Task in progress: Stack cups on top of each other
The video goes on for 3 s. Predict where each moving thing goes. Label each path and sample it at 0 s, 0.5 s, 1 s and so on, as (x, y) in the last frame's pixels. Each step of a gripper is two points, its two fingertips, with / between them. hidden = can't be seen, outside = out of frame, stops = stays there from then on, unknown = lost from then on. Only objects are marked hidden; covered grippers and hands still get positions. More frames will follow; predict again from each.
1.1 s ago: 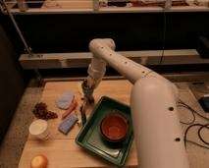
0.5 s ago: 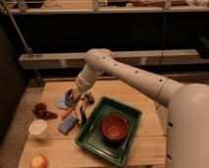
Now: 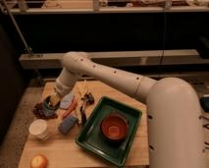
blue-gray cup: (51, 106) (41, 115) (38, 123) (36, 122) (35, 121) (35, 120) (38, 124)
robot's right gripper: (55, 103)/(54, 104) (43, 111)/(43, 112) (42, 120)/(41, 121) (39, 117)/(39, 118) (40, 115)/(37, 118) (44, 111)/(34, 123) (45, 108)/(32, 124)

